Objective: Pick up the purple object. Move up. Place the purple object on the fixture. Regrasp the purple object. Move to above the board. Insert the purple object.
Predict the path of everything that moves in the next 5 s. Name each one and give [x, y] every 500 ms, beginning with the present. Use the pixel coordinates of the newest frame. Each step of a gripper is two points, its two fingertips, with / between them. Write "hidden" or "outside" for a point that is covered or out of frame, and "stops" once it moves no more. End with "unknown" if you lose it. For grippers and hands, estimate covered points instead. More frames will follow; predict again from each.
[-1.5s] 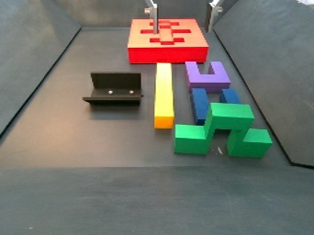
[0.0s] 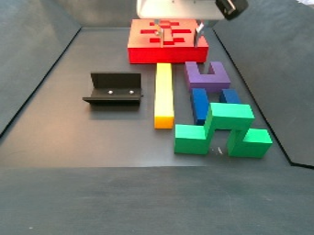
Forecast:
purple U-shaped block: [207, 78] [207, 78] [207, 78] [207, 78] [206, 78] [205, 77] [206, 75] [207, 74] [207, 68] [198, 51] [176, 33]
gripper: [161, 45]/[193, 46] [167, 55]/[197, 54] [170, 64]/[199, 63] [172, 69]/[200, 67] [177, 69]/[195, 68] [180, 70]/[193, 69] [181, 70]/[194, 69] [180, 71]/[193, 71] [182, 56]/[196, 56] [170, 42]/[184, 42] [148, 15]/[164, 15]

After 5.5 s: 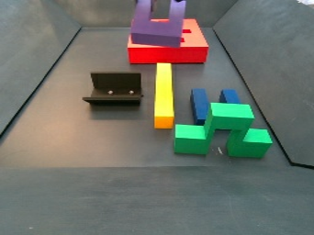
purple U-shaped block: [158, 24] [145, 27] [136, 43] [128, 55] [122, 62] [118, 68] [114, 73] [111, 77] stops
gripper: [134, 7]/[151, 9] [122, 10]/[139, 11] [112, 24]/[130, 26] [104, 35]/[122, 37] [98, 42]/[115, 44] [95, 47]/[112, 49] [91, 52]/[107, 54] [88, 58]/[104, 60] [74, 56]/[110, 60] [71, 56]/[106, 58] [70, 57]/[106, 57]

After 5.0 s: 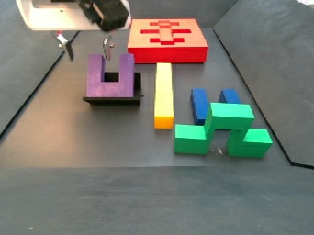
purple U-shaped block: [111, 77] [111, 77] [111, 77] [111, 77] [111, 77] [111, 77] [111, 77] [111, 77] [111, 77] [108, 77] [103, 76]
gripper: [70, 57]/[106, 57] [71, 57]/[107, 57] [74, 54]/[111, 55] [74, 52]/[111, 54] [72, 59]/[108, 62] [73, 65]/[109, 67] [76, 67]/[111, 70] [75, 67]/[111, 69] [71, 64]/[107, 67] [80, 64]/[96, 65] [80, 64]/[96, 65]

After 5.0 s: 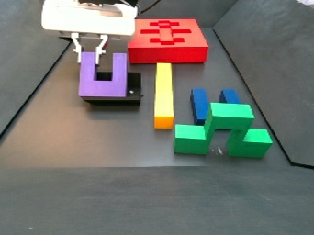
purple U-shaped block: [103, 76] [102, 75] [93, 49] [83, 16] hidden hidden hidden hidden hidden hidden hidden
gripper: [80, 64]/[96, 65] [79, 63]/[95, 64] [78, 60]/[95, 61] outside outside outside outside outside outside outside outside

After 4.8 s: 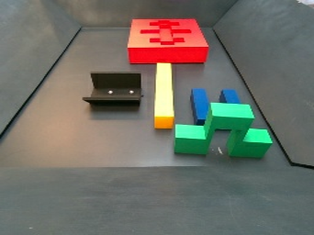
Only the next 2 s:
purple U-shaped block: hidden [169, 3] [168, 6] [167, 10] [167, 13]
gripper: outside outside outside outside [150, 1]/[161, 2]

